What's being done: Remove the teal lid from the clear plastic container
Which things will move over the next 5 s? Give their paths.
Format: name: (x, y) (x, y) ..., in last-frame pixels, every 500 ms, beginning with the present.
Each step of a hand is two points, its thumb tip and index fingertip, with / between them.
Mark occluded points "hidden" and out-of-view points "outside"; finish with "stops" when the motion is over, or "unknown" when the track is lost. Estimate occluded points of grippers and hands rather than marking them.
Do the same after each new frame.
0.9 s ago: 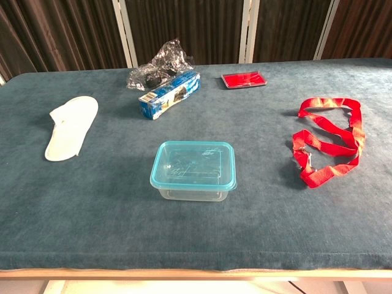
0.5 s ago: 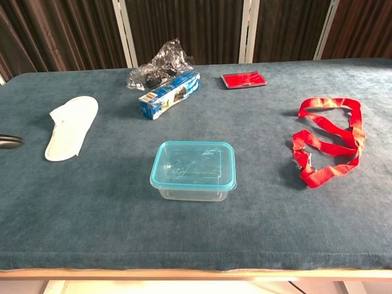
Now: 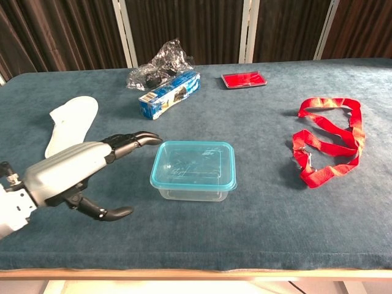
teal plastic lid: (194, 165) (194, 165) (194, 165) (195, 162) (197, 169) (207, 179) stops
clear plastic container: (194, 172) (194, 172) (194, 172) (195, 170) (197, 176) (207, 186) stops
left robot hand: (132, 209)/(162, 141) (160, 200)/(187, 140) (168, 199)/(196, 142) (171, 194)/(197, 139) (173, 200)/(198, 142) (182, 212)/(207, 149) stops
right robot hand: outside outside outside outside outside (362, 192)/(316, 135) (292, 204)/(273, 174) (263, 207)/(254, 186) (255, 211)/(247, 190) (248, 212)/(239, 191) (245, 210)/(237, 189)

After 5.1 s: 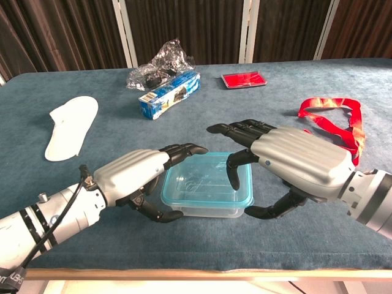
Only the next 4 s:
teal plastic lid: (207, 179) (207, 179) (208, 176) (209, 175) (213, 163) (225, 136) (278, 73) (290, 96) (276, 127)
clear plastic container: (207, 186) (207, 186) (208, 188) (209, 189) (214, 191) (219, 192) stops
left robot hand: (183, 214)/(208, 151) (184, 214)/(208, 152) (184, 216)/(209, 153) (184, 217)/(209, 153) (185, 214)/(213, 149) (177, 196)/(204, 134) (125, 165)/(149, 101) (53, 158)/(76, 92) (24, 159)/(43, 93)
right robot hand: (245, 210)/(236, 189) (244, 209)/(236, 187) (236, 197)/(228, 177) (230, 190)/(225, 176) (228, 171)/(228, 162) (236, 136)/(238, 127) (286, 72)/(290, 60) (295, 99)/(299, 84) (280, 137)/(287, 116)

